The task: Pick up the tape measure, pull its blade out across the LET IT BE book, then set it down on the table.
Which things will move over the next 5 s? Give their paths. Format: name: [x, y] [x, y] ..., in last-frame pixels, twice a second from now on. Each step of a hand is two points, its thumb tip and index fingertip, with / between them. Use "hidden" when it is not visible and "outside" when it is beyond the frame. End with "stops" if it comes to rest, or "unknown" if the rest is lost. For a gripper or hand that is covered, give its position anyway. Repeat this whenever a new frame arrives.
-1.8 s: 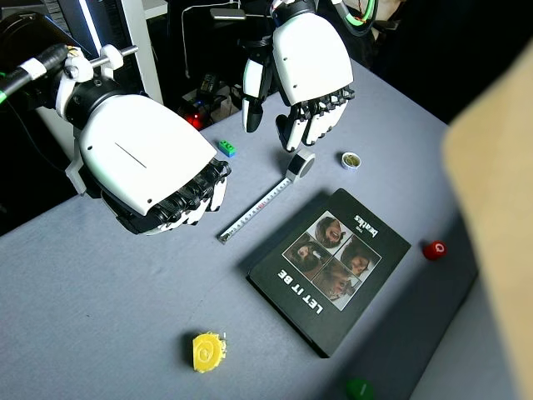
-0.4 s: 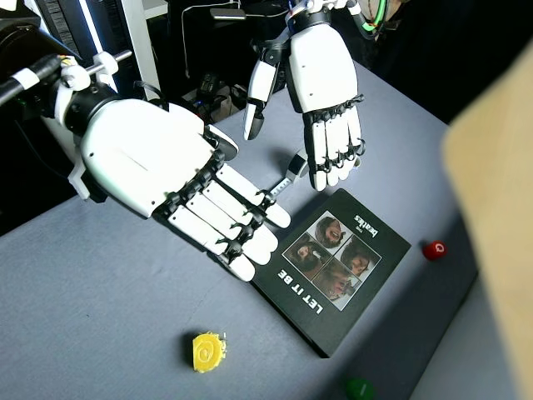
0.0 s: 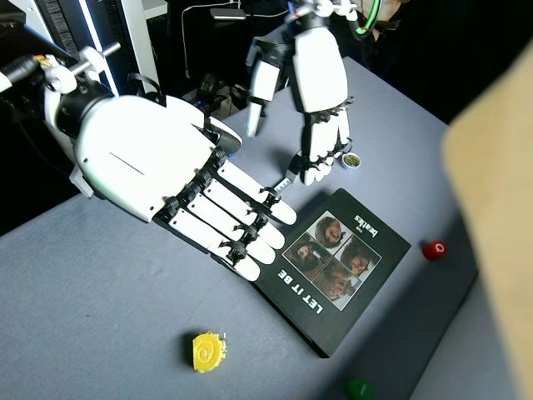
left robot hand: [239, 146]/[294, 220] [241, 156]/[294, 228] [244, 154]/[295, 229] [252, 141]/[308, 216] [252, 137]/[308, 209] [250, 135]/[305, 206] [249, 133]/[305, 203] [249, 134]/[304, 204] [249, 134]/[304, 203] [249, 133]/[304, 201] [248, 132]/[305, 199]
right robot hand: [252, 135]/[307, 183] [266, 144]/[314, 188] [276, 155]/[324, 198] [284, 159]/[334, 201] [290, 158]/[340, 199] [297, 156]/[345, 195] [300, 157]/[350, 195] [292, 156]/[340, 195] [282, 154]/[328, 194] [281, 153]/[325, 192] [280, 152]/[323, 190]

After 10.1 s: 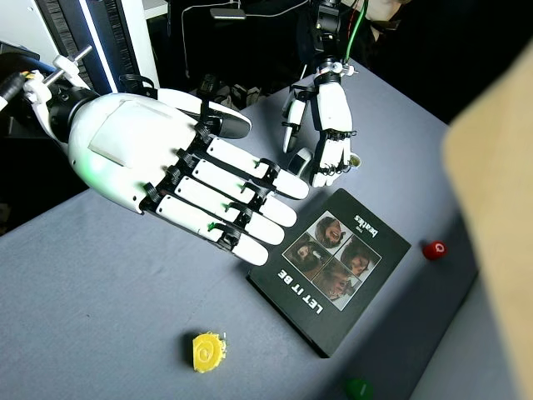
grey tape measure: [300, 166] [300, 166] [300, 166] [296, 163] [299, 161] [319, 162] [336, 166] [343, 169] [347, 170] [355, 172] [362, 172]
left robot hand: [250, 127]/[307, 193] [249, 128]/[307, 193] [249, 128]/[307, 193] [248, 125]/[309, 188] [249, 122]/[310, 185] [246, 97]/[310, 164] [249, 120]/[309, 191] [251, 168]/[312, 224] [249, 201]/[302, 240] [250, 226]/[284, 259] [259, 243]/[286, 274]
right robot hand: [286, 152]/[316, 186] [286, 151]/[314, 185] [284, 152]/[309, 184] [287, 158]/[301, 178] [289, 159]/[301, 175] [309, 161]/[319, 182] [326, 164]/[337, 189] [332, 165]/[344, 193] [335, 167]/[348, 195] [342, 169]/[356, 197] [347, 169]/[364, 198]

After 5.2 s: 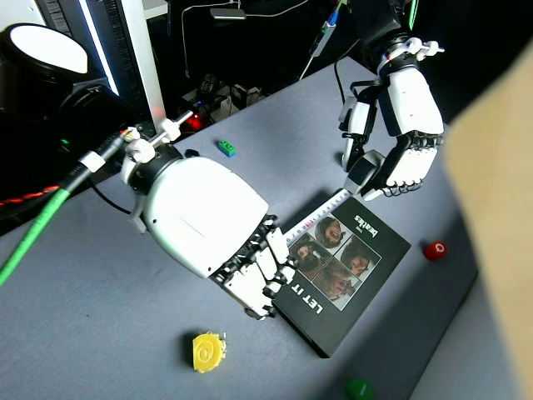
left robot hand: [263, 247]/[289, 278] [275, 250]/[303, 277] [277, 252]/[303, 277] [277, 252]/[304, 278] [278, 253]/[305, 278] [279, 253]/[305, 276] [280, 253]/[304, 274] [287, 255]/[302, 265] [285, 257]/[301, 266] [257, 278]/[274, 291] [229, 300]/[248, 315]

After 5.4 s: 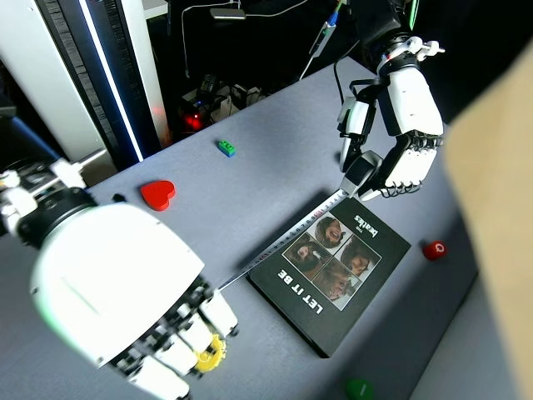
grey tape measure: [361, 173] [360, 173] [359, 173] [358, 173] [358, 173] [357, 173] [371, 175] [392, 181] [396, 181] [389, 181] [384, 181]
left robot hand: [207, 317]/[227, 335] [194, 335]/[216, 353] [186, 346]/[209, 363] [193, 335]/[223, 363] [200, 319]/[240, 366] [219, 278]/[292, 368] [237, 221]/[320, 307] [266, 171]/[352, 253] [280, 152]/[350, 243] [262, 157]/[341, 238] [258, 156]/[341, 232]
right robot hand: [346, 170]/[363, 198] [345, 170]/[362, 198] [343, 170]/[361, 198] [342, 170]/[359, 198] [342, 170]/[359, 198] [342, 169]/[358, 197] [355, 170]/[372, 198] [379, 176]/[393, 202] [383, 177]/[397, 202] [376, 177]/[387, 199] [371, 176]/[382, 199]

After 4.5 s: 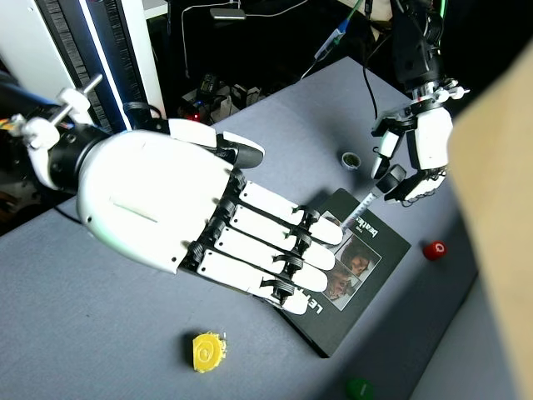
grey tape measure: [389, 181] [384, 181] [379, 180] [374, 180] [376, 162] [351, 152] [341, 163] [339, 164] [344, 165] [340, 173] [338, 175]
left robot hand: [262, 157]/[341, 238] [258, 156]/[341, 232] [255, 155]/[342, 226] [251, 154]/[343, 220] [252, 151]/[346, 216] [252, 144]/[345, 207] [250, 143]/[345, 201] [251, 136]/[344, 186] [248, 139]/[339, 191] stops
right robot hand: [376, 177]/[387, 199] [371, 176]/[382, 199] [366, 176]/[376, 199] [361, 175]/[371, 198] [365, 158]/[373, 182] [340, 147]/[346, 169] [329, 157]/[336, 179] [327, 158]/[336, 181] [332, 159]/[340, 182] [329, 162]/[347, 190] [324, 164]/[354, 199]

